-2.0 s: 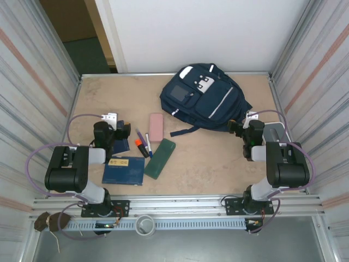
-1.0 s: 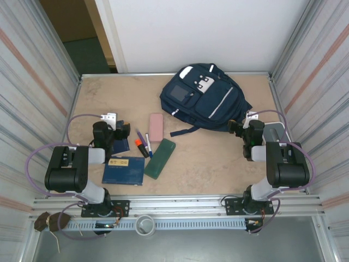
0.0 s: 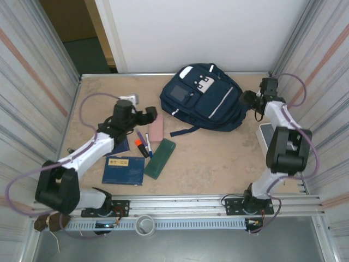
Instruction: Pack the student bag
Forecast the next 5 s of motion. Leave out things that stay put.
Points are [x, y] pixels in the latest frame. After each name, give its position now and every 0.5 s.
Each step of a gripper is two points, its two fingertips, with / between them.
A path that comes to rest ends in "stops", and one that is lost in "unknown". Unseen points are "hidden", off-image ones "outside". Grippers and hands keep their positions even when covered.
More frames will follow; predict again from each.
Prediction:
navy backpack: [204, 98] [203, 99] [208, 105] [203, 109] [198, 112] [204, 112] [207, 110] [202, 104] [205, 104] [203, 102] [201, 101]
robot's left gripper: [137, 113]/[154, 110] [168, 119]/[182, 118] [189, 110]/[201, 109] [185, 98]/[198, 99] [159, 119]/[173, 119] [174, 132]/[187, 132] [175, 119]/[187, 119] [168, 93]/[180, 91] [166, 114]/[178, 115] [178, 131]/[189, 138] [189, 127]/[198, 133]
robot's right gripper: [243, 99]/[255, 105] [238, 110]/[238, 111] [229, 125]/[230, 125] [209, 123]/[209, 123] [225, 108]/[233, 115] [227, 119]/[230, 122] [226, 117]/[227, 117] [212, 120]/[217, 125] [217, 124]/[223, 131] [216, 114]/[216, 114] [214, 110]/[214, 110]

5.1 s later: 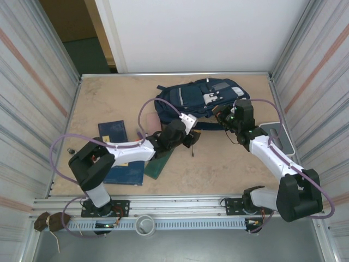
navy backpack: [201, 101] [201, 101] [203, 101] [204, 102] [204, 102] [204, 102] [207, 103] [209, 104] stops
robot's left gripper: [190, 126]/[198, 132] [195, 121]/[199, 123] [191, 121]/[192, 122] [181, 123]/[181, 124] [188, 124]/[189, 125] [200, 129]/[201, 129] [197, 131]/[198, 132] [189, 130]/[189, 130] [192, 129]/[193, 129] [191, 127]/[192, 127] [175, 119]/[176, 120]
robot's right gripper: [214, 109]/[214, 110] [214, 110]/[214, 110] [220, 114]/[220, 114] [224, 112]/[224, 112] [228, 102]/[231, 106] [217, 115]/[224, 124] [220, 121]/[220, 121] [229, 111]/[233, 115] [202, 122]/[213, 118] [201, 125]/[202, 125] [206, 124]/[206, 123]

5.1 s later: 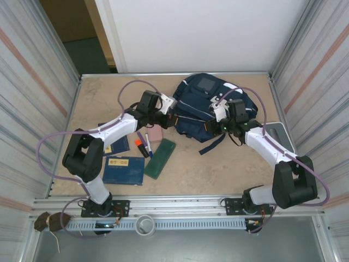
navy backpack: [212, 105] [214, 111] [214, 113] [213, 116] [215, 118] [215, 120] [212, 120] [210, 119] stops
robot's left gripper: [176, 120]/[176, 120] [186, 126]/[186, 126] [179, 121]/[179, 121] [174, 120]/[175, 120] [185, 126]/[185, 127] [173, 117]/[174, 117] [170, 104]/[172, 104] [155, 111]/[163, 110] [153, 122]/[162, 121] [151, 129]/[162, 129] [168, 129]/[180, 129]
robot's right gripper: [206, 124]/[208, 123] [194, 125]/[202, 119] [201, 122]/[201, 122] [203, 123]/[209, 119] [192, 129]/[194, 128] [197, 129]/[197, 129] [189, 130]/[189, 130] [199, 129]/[211, 124] [197, 140]/[208, 129] [196, 123]/[196, 123] [204, 106]/[205, 106]

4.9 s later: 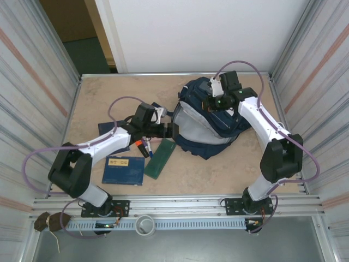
navy backpack: [210, 117] [211, 117] [213, 117] [212, 105] [213, 103] stops
dark navy book with yellow label: [114, 138] [114, 138] [114, 138] [114, 138] [114, 138] [124, 129] [131, 124] [132, 124] [133, 123] stops
pink case: [154, 127] [154, 127] [154, 127] [154, 127] [154, 127] [155, 127] [156, 127] [159, 128] [161, 128] stops
purple pen: [142, 139] [142, 139] [142, 139] [142, 139] [142, 139] [144, 138] [146, 137] [147, 137] [148, 137] stops
robot's left gripper: [166, 131]/[179, 131] [177, 126]/[182, 125] [176, 125]/[176, 125] [151, 122]/[161, 122] [115, 135]/[125, 130] [129, 124]/[137, 119] [111, 120]/[120, 114] [117, 124]/[124, 119] [121, 124]/[125, 121] [124, 123]/[124, 123] [124, 123]/[124, 123]
robot's right gripper: [204, 106]/[204, 106] [209, 102]/[209, 103] [211, 100]/[211, 100] [202, 99]/[212, 99] [181, 113]/[191, 111] [179, 117]/[188, 116] [152, 119]/[162, 117] [130, 120]/[139, 119] [147, 119]/[155, 118] [141, 114]/[151, 113] [141, 116]/[150, 116]

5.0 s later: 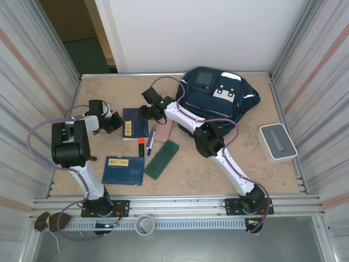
dark navy book with yellow label: [135, 124] [134, 123] [133, 119] [135, 112] [145, 104] [155, 95] [163, 91] [167, 91] [165, 96] [158, 106] [160, 108]
robot's left gripper: [124, 123]/[124, 123] [123, 124]/[123, 123] [122, 124]/[122, 123] [114, 113]/[119, 106] [141, 109]/[146, 101] [152, 112]/[157, 105] [154, 108]/[157, 101] [154, 104]/[155, 101] [151, 105]/[151, 104] [148, 112]/[148, 112] [148, 113]/[148, 112]
robot's right gripper: [141, 116]/[150, 116] [140, 113]/[144, 114] [140, 113]/[140, 113] [143, 93]/[143, 93] [170, 86]/[171, 86] [173, 83]/[173, 83] [173, 83]/[173, 83] [180, 84]/[181, 84] [187, 93]/[193, 96] [194, 111]/[206, 106] [197, 113]/[200, 110]

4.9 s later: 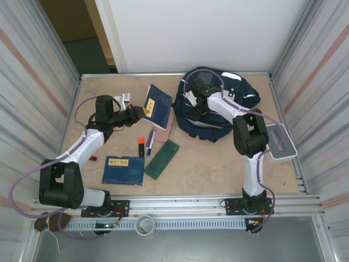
dark navy book with yellow label: [158, 106] [168, 113] [186, 109] [201, 106] [203, 105] hidden hidden hidden hidden hidden hidden
blue notebook with yellow label: [124, 170] [124, 170] [124, 170] [124, 170] [124, 170] [124, 170] [124, 170] [125, 158] [125, 151] stops
orange and black highlighter: [141, 147] [141, 147] [141, 147] [141, 147] [141, 147] [141, 147] [141, 147] [143, 139] [144, 134] hidden hidden
robot's left gripper: [147, 113]/[148, 112] [157, 119]/[157, 118] [176, 116]/[176, 116] [196, 103]/[196, 103] [188, 113]/[194, 107] [138, 130]/[148, 126] [123, 166]/[134, 161] [126, 147]/[135, 142] [109, 139]/[120, 131] [109, 155]/[119, 145] [107, 151]/[115, 141]
robot's right gripper: [196, 115]/[202, 110] [202, 94]/[202, 94] [207, 83]/[208, 83] [203, 83]/[203, 83] [204, 88]/[204, 87] [197, 100]/[205, 99] [181, 111]/[193, 107] [179, 116]/[190, 113] [149, 132]/[159, 127] [129, 142]/[138, 137] [130, 149]/[138, 145]

